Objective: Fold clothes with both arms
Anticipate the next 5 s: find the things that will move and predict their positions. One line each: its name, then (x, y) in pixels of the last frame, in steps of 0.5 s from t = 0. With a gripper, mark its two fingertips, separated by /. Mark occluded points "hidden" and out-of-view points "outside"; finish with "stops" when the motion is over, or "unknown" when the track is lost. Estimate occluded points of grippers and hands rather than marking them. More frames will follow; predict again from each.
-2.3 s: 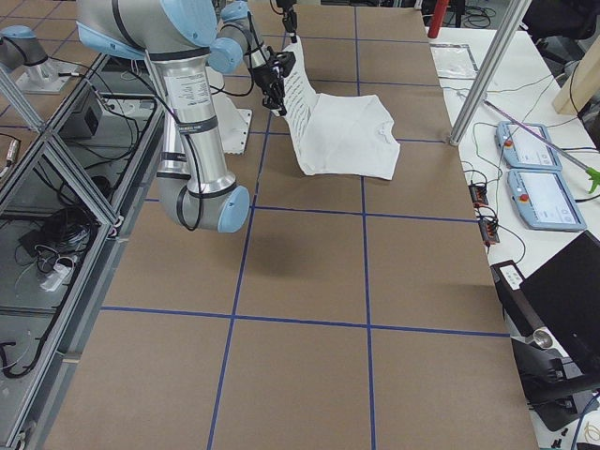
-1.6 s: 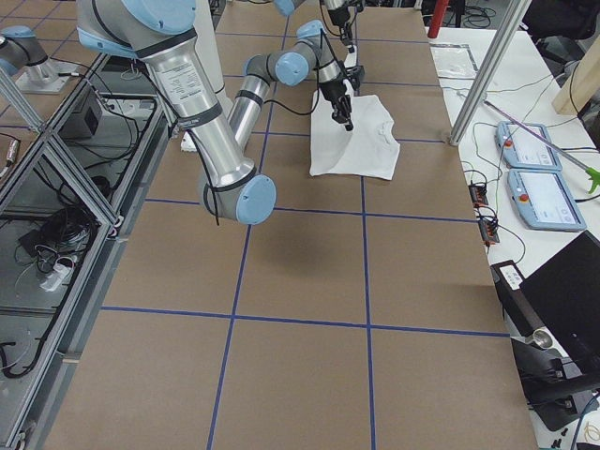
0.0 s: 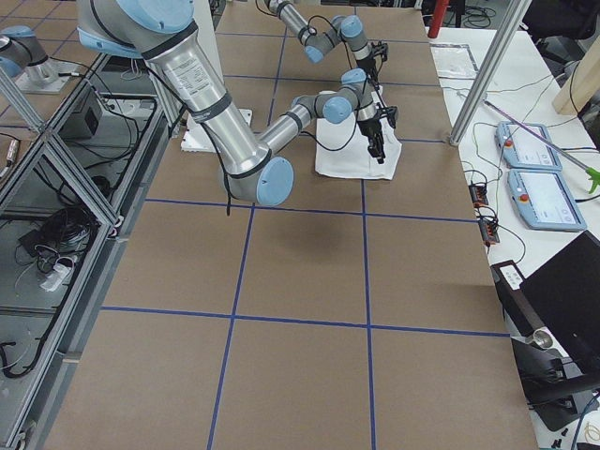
white T-shirt: (357, 138) (357, 137) (356, 137) (356, 137) (358, 129) (360, 116) (365, 107) (377, 105) stops
robot's left gripper: (377, 87)/(376, 90) (354, 79)/(350, 88) (334, 89)/(329, 97) (328, 94)/(324, 101) (326, 98)/(326, 99) (339, 84)/(338, 84) (383, 64)/(383, 64) (406, 71)/(406, 71) (401, 65)/(397, 73) (395, 57)/(388, 69) (392, 57)/(386, 68)
robot's right gripper: (383, 156)/(381, 162) (374, 143)/(372, 158) (371, 142)/(369, 157) (370, 143)/(368, 158) (369, 143)/(367, 158) (366, 142)/(365, 157) (363, 140)/(361, 154) (360, 134)/(358, 150) (366, 127)/(361, 143) (375, 126)/(369, 141) (375, 124)/(370, 137)

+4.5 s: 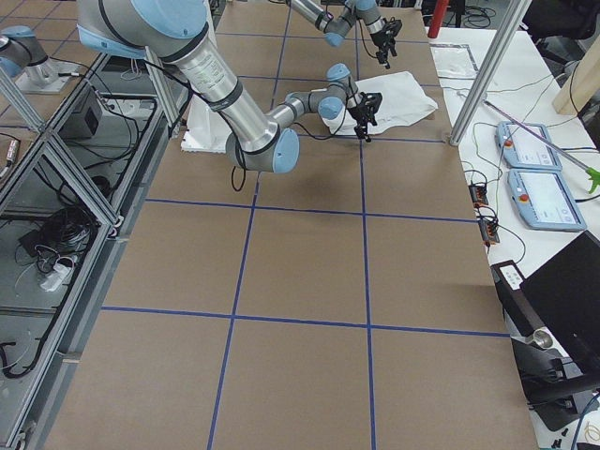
white T-shirt: (382, 104) (382, 104) (381, 104) (381, 104) (381, 104) (374, 113) (365, 125) (358, 130) (352, 134) stops
robot's right gripper: (375, 126)/(370, 141) (375, 124)/(370, 137) (373, 125)/(369, 136) (372, 127)/(370, 136) (371, 131)/(371, 133) (367, 127)/(367, 127) (346, 143)/(346, 144) (329, 147)/(328, 148) (333, 135)/(330, 146) (354, 126)/(349, 139) (374, 132)/(369, 143)

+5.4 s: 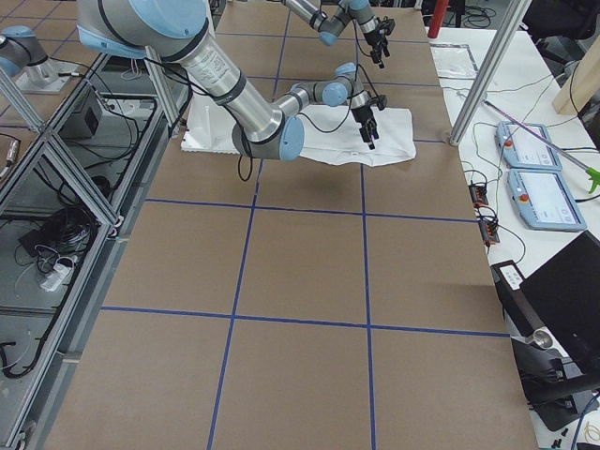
robot's right gripper: (377, 139)/(373, 149) (375, 145)/(372, 153) (373, 147)/(371, 154) (369, 150)/(368, 153) (370, 168)/(370, 168) (376, 150)/(377, 154) (388, 137)/(387, 145) (385, 144)/(384, 152) (382, 149)/(382, 155) (378, 149)/(381, 152) (379, 163)/(384, 165)

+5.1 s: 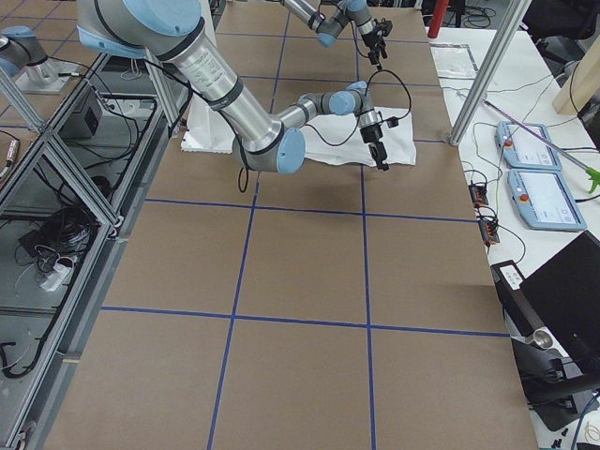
robot's left gripper: (385, 59)/(380, 70) (385, 59)/(380, 70) (380, 63)/(375, 71) (355, 71)/(352, 75) (324, 84)/(322, 87) (314, 98)/(312, 104) (308, 105)/(306, 110) (307, 106)/(305, 111) (306, 106)/(304, 111) (303, 108)/(301, 113) (302, 110)/(302, 112)
robot's right gripper: (380, 168)/(385, 169) (384, 159)/(390, 162) (362, 143)/(366, 155) (329, 136)/(327, 155) (310, 137)/(305, 157) (309, 138)/(304, 158) stops

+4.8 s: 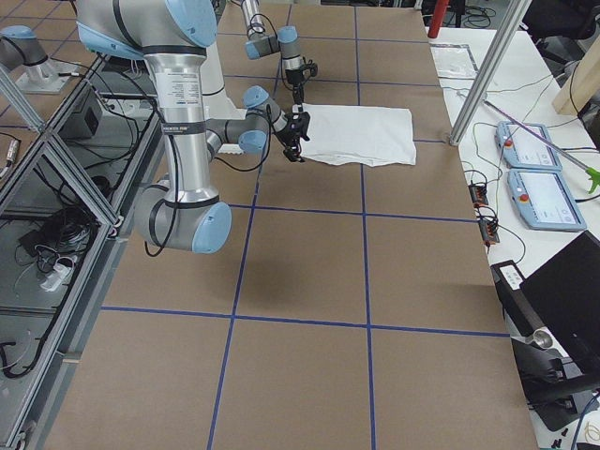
white T-shirt: (352, 135) (352, 135) (352, 135) (352, 135) (352, 135) (352, 135) (352, 135) (353, 135) (353, 135) (342, 132) (330, 129)
robot's left gripper: (303, 109)/(301, 113) (302, 111)/(302, 111) (302, 110)/(302, 111) (302, 110)/(302, 110) (302, 110)/(302, 110) (303, 110)/(303, 110) (303, 110)/(303, 110) (303, 110)/(303, 110) (303, 110)/(303, 110) (302, 108)/(302, 108) (292, 85)/(292, 85)
robot's right gripper: (308, 142)/(303, 161) (306, 140)/(300, 159) (304, 137)/(293, 154) (302, 139)/(290, 155) (298, 138)/(286, 153) (299, 138)/(287, 151) (300, 138)/(288, 152) (301, 138)/(290, 151) (298, 145)/(297, 146) (299, 140)/(298, 141) (284, 116)/(283, 117)

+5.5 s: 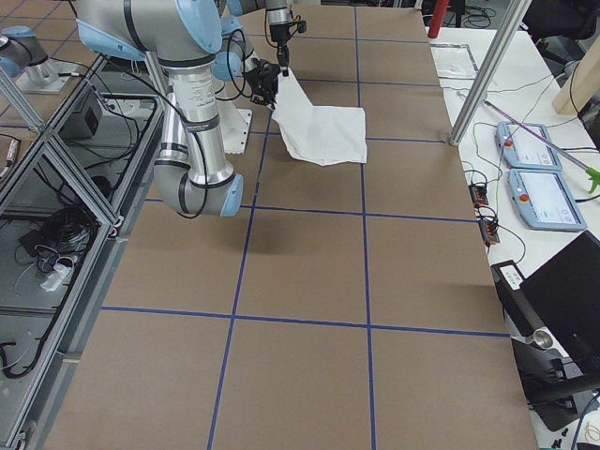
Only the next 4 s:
white T-shirt: (319, 127) (326, 129) (333, 132) (337, 133) (337, 133) (340, 133) stops
robot's left gripper: (287, 78)/(287, 78) (311, 80)/(311, 80) (341, 89)/(341, 89) (355, 99)/(355, 100) (358, 104)/(358, 105) (362, 91)/(359, 99) (366, 81)/(360, 91) stops
robot's right gripper: (277, 109)/(276, 110) (303, 105)/(302, 106) (328, 107)/(327, 108) (345, 118)/(344, 119) (357, 127)/(356, 128) (363, 123)/(357, 130) (357, 124)/(347, 137) (365, 140)/(357, 151) (386, 149)/(380, 159)

